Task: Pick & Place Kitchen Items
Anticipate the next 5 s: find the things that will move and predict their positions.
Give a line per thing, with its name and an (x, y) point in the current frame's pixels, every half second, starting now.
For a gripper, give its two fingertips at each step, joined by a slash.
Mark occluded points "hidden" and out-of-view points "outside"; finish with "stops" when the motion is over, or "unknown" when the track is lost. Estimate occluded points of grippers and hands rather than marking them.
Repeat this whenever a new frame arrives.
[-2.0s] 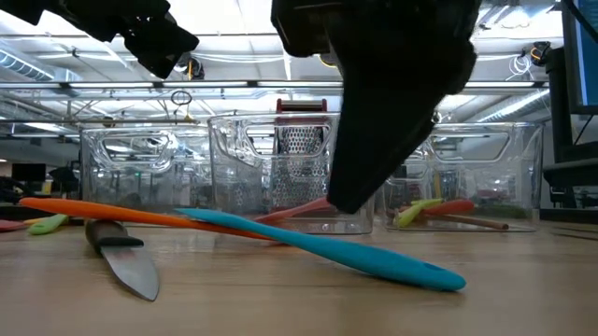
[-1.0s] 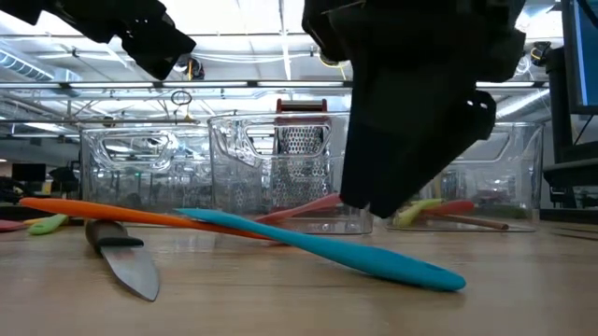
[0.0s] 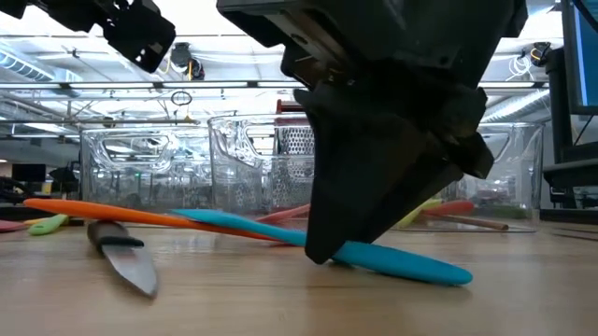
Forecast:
teal spatula: (335, 249) (356, 239) (417, 208) (411, 261) (411, 261) (412, 261) (413, 261) (411, 261) (405, 259) (399, 258) (398, 253)
orange spatula: (165, 220) (176, 220) (185, 221) stops
black-handled knife: (123, 254) (86, 257) (70, 257) stops
robot's right gripper: (384, 324)/(396, 319) (407, 260)/(412, 260) (426, 126)/(426, 127) (395, 50)/(395, 50) (425, 112)/(423, 143) (376, 181)/(374, 191) (302, 150)/(307, 166) (272, 241)/(283, 237) (322, 320)/(326, 305) outside/(347, 334) (326, 301)/(328, 300)

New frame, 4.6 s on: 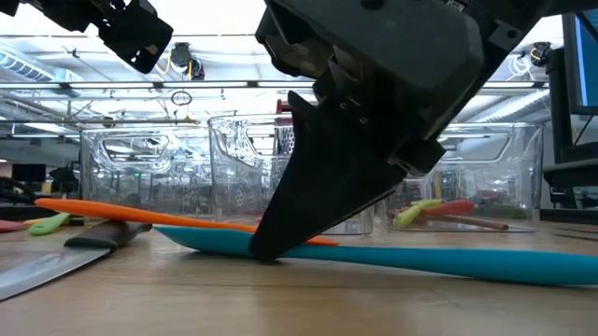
teal spatula: (398, 258) (398, 252) (397, 246) (399, 245) (396, 245) (391, 209) (396, 36) (366, 48) (327, 106) (315, 120) (329, 150)
robot's left gripper: (166, 30)/outside (167, 28)/outside (167, 27)/outside (167, 27)/outside (166, 29)/outside (167, 28)/outside (167, 25)/outside (177, 26)/outside (176, 25)/outside (153, 9)/outside outside
robot's right gripper: (348, 334)/(349, 330) (316, 286)/(317, 285) (301, 234)/(301, 234) (320, 252)/(322, 251) (338, 270)/(341, 267) (332, 245)/(333, 245) (327, 19)/(327, 22) (312, 54)/(313, 55) (297, 116)/(298, 117) (295, 133)/(296, 134) (302, 154)/(304, 155)

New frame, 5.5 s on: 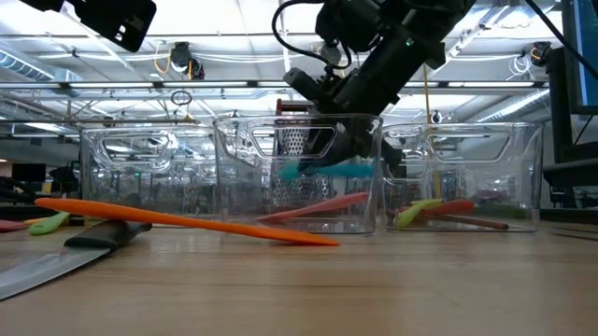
teal spatula: (327, 170) (320, 217) stops
orange spatula: (185, 221) (185, 221) (185, 221) (185, 221) (185, 221) (185, 221) (185, 221) (185, 221) (185, 221) (185, 221) (187, 205)
robot's left gripper: outside (138, 3)/outside (133, 12)/outside (207, 57)/(189, 32) (196, 124)/(193, 98) (188, 160)/(182, 144) (189, 187)/(181, 180) (201, 186)/(196, 176) (192, 186)/(189, 178) (190, 202)/(187, 203) (171, 250)/(165, 262)
robot's right gripper: (302, 165)/(308, 169) (278, 127)/(288, 137) outside outside (459, 26)/(459, 26) (432, 44)/(432, 44) stops

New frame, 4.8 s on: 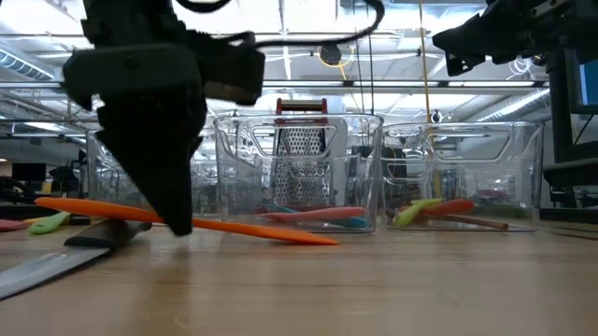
orange spatula: (185, 221) (191, 181) (197, 141) (253, 27) (272, 23) (280, 50) (288, 77) (293, 108) (291, 125) (293, 150) (307, 199)
robot's left gripper: (182, 224)/(178, 231) (166, 252)/(165, 253) (188, 169)/(187, 169) (214, 56)/(212, 53) (315, 22)/(316, 18) (295, 70)/(297, 69) (286, 91)/(289, 90) (289, 125)/(291, 124) (280, 138)/(282, 138) (290, 169)/(296, 167) (290, 169)/(308, 164)

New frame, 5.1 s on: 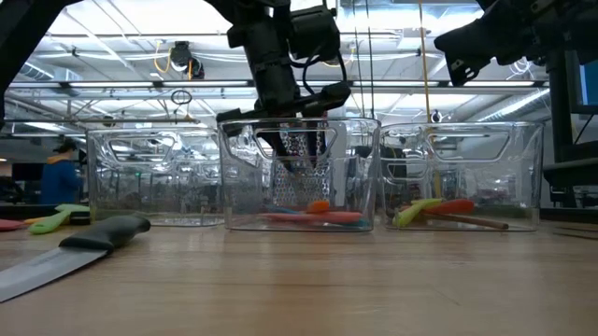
red spatula: (6, 226) (6, 226) (6, 226) (6, 226) (6, 226) (6, 226) (6, 226) (6, 226) (15, 226) (17, 223) (17, 208)
light green peeler: (56, 219) (56, 219) (56, 219) (56, 219) (56, 219) (56, 219) (56, 219) (56, 219) (66, 218) (65, 217) (73, 218)
robot's left gripper: (289, 170)/(311, 163) (285, 89)/(316, 68) (171, 29)/(202, 3) (48, 26)/(87, 18) outside outside outside outside outside outside outside

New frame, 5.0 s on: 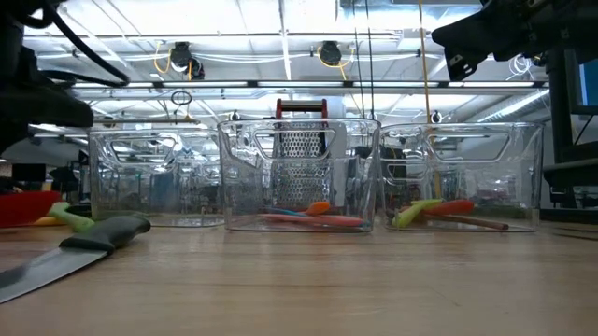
red spatula: (17, 208) (5, 200) (7, 149) (140, 84) (272, 19) (300, 45) (302, 93) (303, 124) (303, 143) (303, 162) (303, 171)
robot's left gripper: outside outside outside outside outside (300, 57)/(300, 57) (289, 90)/(289, 90) (294, 123)/(294, 123) (292, 143)/(292, 143) (292, 160)/(292, 160) (289, 162)/(292, 159)
robot's right gripper: (432, 35)/(432, 35) (432, 35)/(432, 35) (432, 35)/(432, 35) (432, 35)/(432, 35) (432, 35)/(432, 35) (432, 35)/(432, 35) (433, 39)/(433, 39) (436, 50)/(436, 50) stops

